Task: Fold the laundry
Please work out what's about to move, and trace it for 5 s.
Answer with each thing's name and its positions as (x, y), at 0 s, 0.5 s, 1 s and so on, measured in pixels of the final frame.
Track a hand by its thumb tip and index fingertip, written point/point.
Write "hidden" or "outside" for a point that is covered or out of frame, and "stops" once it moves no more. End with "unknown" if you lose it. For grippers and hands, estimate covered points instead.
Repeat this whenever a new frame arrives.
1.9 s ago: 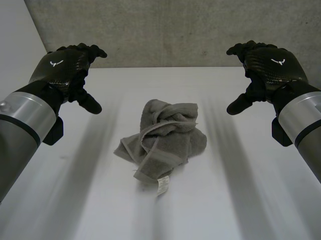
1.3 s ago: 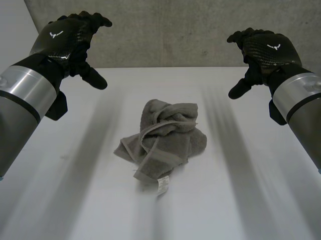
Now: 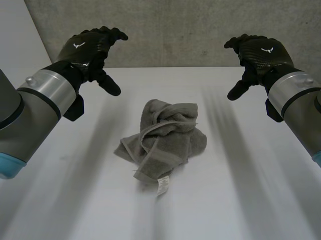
gray towel: (163, 140) (163, 140) (163, 140) (163, 140) (155, 140) (158, 111) (166, 106) (171, 129) (176, 152) (167, 101) (158, 50)
left hand: (118, 93)/(126, 38) (124, 101)/(133, 47) (139, 112)/(151, 64) (162, 121)/(172, 94) (156, 110)/(163, 94) (132, 77)/(137, 56) (123, 74)/(129, 44) (127, 98)/(138, 58) (131, 122)/(146, 72) (109, 69)/(119, 37) (86, 16)/(91, 2)
right hand: (230, 97)/(225, 47) (230, 100)/(225, 50) (232, 121)/(224, 73) (234, 157)/(223, 113) (208, 155)/(202, 116) (194, 109)/(191, 80) (197, 90)/(190, 69) (198, 101)/(186, 83) (200, 113)/(183, 98) (209, 72)/(195, 54) (219, 31)/(207, 10)

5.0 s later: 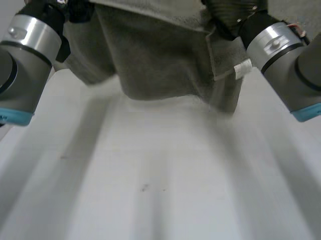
gray towel: (158, 50) (150, 131) (149, 140) (150, 139) (152, 135) (150, 128) (148, 117) (151, 87) (153, 57) (143, 13) (158, 117)
left hand: (86, 16)/(91, 2) (111, 151)/(118, 140) (111, 178)/(131, 130) (113, 168)/(123, 129) (110, 139)/(118, 129) (101, 123)/(109, 112) (94, 110)/(101, 99) outside outside outside (104, 139)/(105, 125)
right hand: (219, 31)/(207, 10) (202, 146)/(188, 136) (213, 155)/(200, 133) (218, 175)/(202, 142) (216, 179)/(199, 137) (205, 161)/(198, 122) (197, 147)/(197, 109) outside outside outside (237, 129)/(225, 113)

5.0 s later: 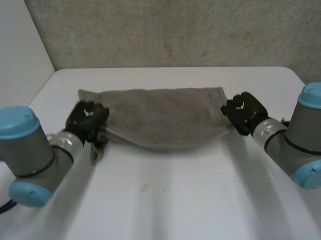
gray towel: (158, 117) (163, 125) (168, 126) (172, 133) (177, 141) (180, 144) (178, 132) (178, 136) (180, 136) (201, 141) (184, 144)
left hand: (104, 139)/(105, 125) (102, 152)/(111, 127) (111, 154)/(122, 126) (105, 147)/(114, 125) (99, 140)/(106, 125) (97, 131)/(102, 120) (105, 117)/(112, 102) (98, 137)/(113, 98) (99, 145)/(115, 101) (98, 144)/(113, 98) (97, 143)/(113, 95)
right hand: (237, 129)/(225, 113) (263, 134)/(254, 125) (275, 131)/(267, 121) (273, 134)/(265, 125) (272, 137)/(262, 128) (267, 133)/(257, 124) (254, 116)/(246, 101) (271, 148)/(256, 117) (275, 148)/(268, 134) (278, 111)/(271, 94) (188, 147)/(169, 123)

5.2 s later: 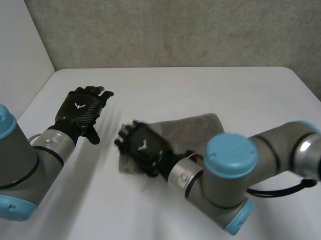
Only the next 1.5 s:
gray towel: (173, 145) (176, 145) (167, 147) (159, 149)
left hand: (97, 142)/(112, 94) (141, 167)/(156, 120) (137, 151)/(150, 104) (134, 135)/(143, 89)
right hand: (143, 169)/(117, 143) (229, 168)/(216, 143) (205, 155)/(190, 120) (180, 141)/(165, 97)

